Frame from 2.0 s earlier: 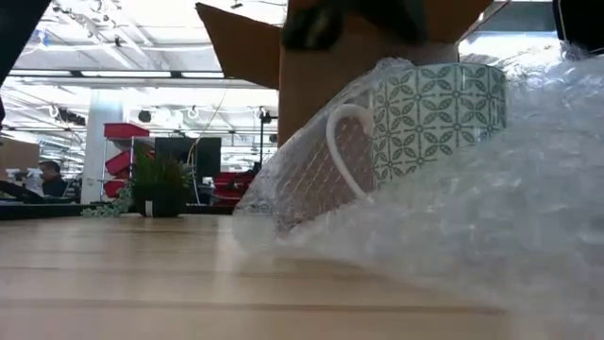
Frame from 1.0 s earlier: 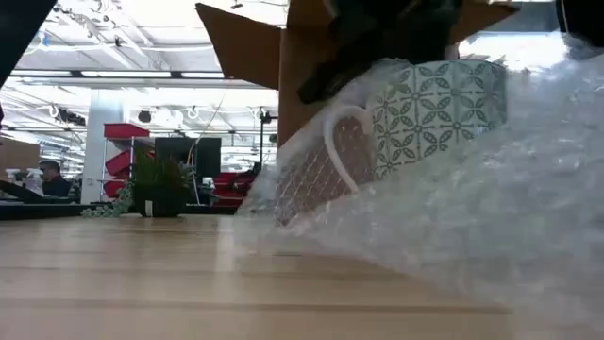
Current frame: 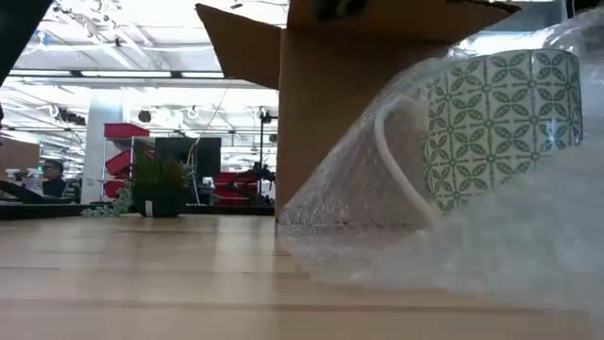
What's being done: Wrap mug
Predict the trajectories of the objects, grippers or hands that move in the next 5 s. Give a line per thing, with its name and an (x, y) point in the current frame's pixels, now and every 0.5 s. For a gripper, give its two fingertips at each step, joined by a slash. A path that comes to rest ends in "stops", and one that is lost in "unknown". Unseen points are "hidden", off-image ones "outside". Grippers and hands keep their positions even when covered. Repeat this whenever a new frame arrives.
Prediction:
green patterned mug: (490, 155) (493, 155) (495, 154) (498, 154) (500, 154) (496, 153) (481, 156) (463, 165) (460, 166) stops
bubble wrap sheet: (467, 179) (460, 166) (453, 153) (445, 140) (459, 150) (464, 155) (459, 155) (449, 151) (442, 146) (443, 148) (448, 156)
right gripper: outside outside outside (487, 40)/(462, 43) outside outside (501, 50)/(502, 41) (496, 65)/(489, 47) (477, 52)/(483, 24) (465, 47)/(468, 17) (458, 49)/(447, 21)

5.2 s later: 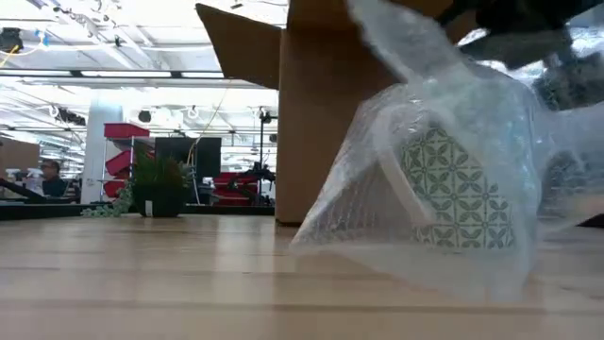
bubble wrap sheet: (450, 159) (450, 159) (451, 153) (452, 150) (454, 149) (459, 151) (465, 179) (471, 177) (471, 173) stops
left gripper: outside (451, 64)/(443, 62) (373, 107)/(365, 105) (352, 119)/(345, 117) (360, 116)/(352, 114) (366, 111)/(359, 110) (375, 101)/(366, 97) outside outside (573, 73)/(538, 45) outside
right gripper: (455, 49)/(438, 23) (471, 42)/(456, 16) outside outside outside outside outside outside (557, 55)/(544, 53) outside outside

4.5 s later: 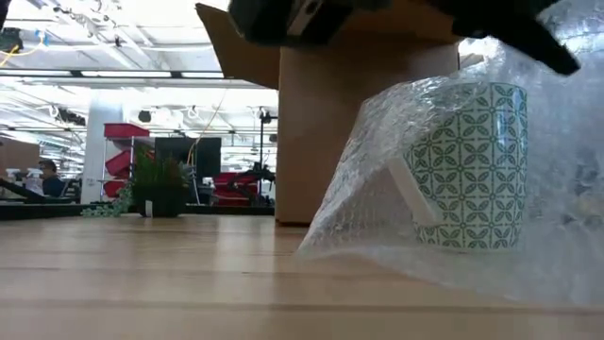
green patterned mug: (459, 167) (456, 166) (453, 165) (448, 163) (449, 164) (449, 165) (448, 165) (446, 165) (437, 167) (457, 163) (443, 168)
bubble wrap sheet: (475, 170) (473, 170) (444, 159) (424, 153) (427, 148) (433, 140) (434, 134) (433, 143) (434, 150) (435, 149) (434, 157)
left gripper: (573, 73)/(538, 45) outside (295, 84)/(286, 81) (284, 87)/(275, 86) (287, 90)/(278, 88) (297, 85)/(288, 84) (303, 61)/(294, 60) (304, 58)/(295, 57) outside outside outside
right gripper: outside outside (528, 101)/(517, 97) (522, 99)/(511, 96) (517, 94)/(507, 91) outside (538, 23)/(529, 22) (444, 95)/(435, 93) (462, 157)/(454, 154) (471, 150)/(462, 147) (451, 153)/(443, 151)

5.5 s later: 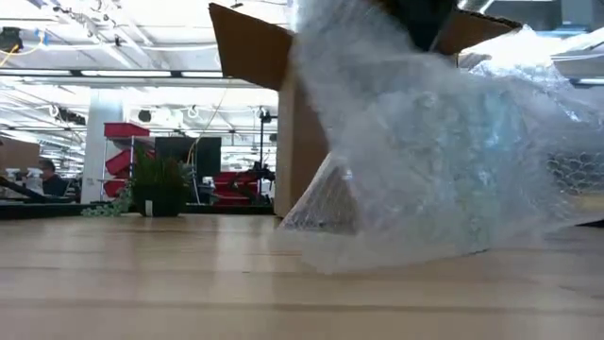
green patterned mug: (440, 168) (430, 168) (434, 168) (434, 168) (436, 168) (439, 161) (440, 152) (444, 153) (453, 154) (458, 156) (460, 163)
bubble wrap sheet: (440, 146) (447, 182) (458, 208) (458, 208) (457, 207) (455, 202) (452, 197) (452, 197) (442, 201) (422, 216) (411, 219)
left gripper: outside outside outside outside outside outside (426, 142)/(185, 165) (372, 173)/(177, 187) (381, 266)/(190, 250) (314, 304)/(105, 262) (288, 312)/(84, 264)
right gripper: (427, 52)/(419, 49) (429, 170)/(421, 167) outside (505, 92)/(464, 97) (484, 135)/(458, 134) (455, 143)/(448, 140) (445, 134)/(441, 131) (443, 135)/(440, 132) (450, 137)/(447, 133) (453, 137)/(450, 133) (457, 144)/(454, 141)

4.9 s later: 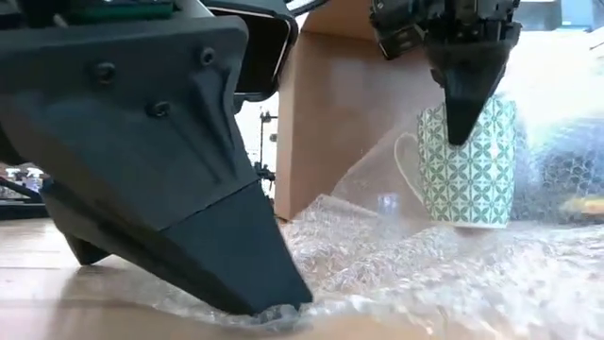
green patterned mug: (461, 162) (458, 166) (455, 171) stops
bubble wrap sheet: (412, 219) (407, 221) (402, 222) (399, 216) (401, 177) (414, 137) (441, 136) (454, 151) (460, 154) (460, 154) (468, 157)
right gripper: (457, 144)/(454, 141) outside outside outside outside (522, 86)/(512, 83) (492, 55)/(485, 53) (485, 85)/(479, 83) outside (551, 77)/(544, 75) (551, 81)/(544, 79)

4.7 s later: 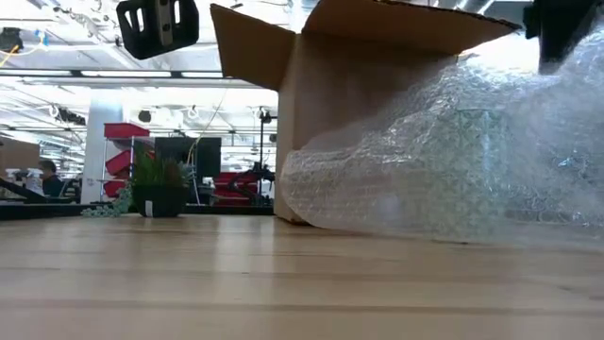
green patterned mug: (453, 174) (459, 175) (459, 175) (461, 175) (461, 175) (462, 175) (487, 170) (512, 165) (537, 160) stops
bubble wrap sheet: (460, 154) (474, 160) (471, 165) (476, 161) (475, 162) (468, 174) (473, 171) (478, 169) (483, 166) stops
right gripper: (551, 77)/(544, 75) (551, 83)/(544, 81) (531, 95)/(522, 92) (514, 81)/(505, 77) outside (474, 184)/(465, 181) (491, 144)/(482, 141) (508, 103)/(499, 100) (525, 62)/(516, 59) (527, 135)/(518, 132) (530, 147)/(521, 144)

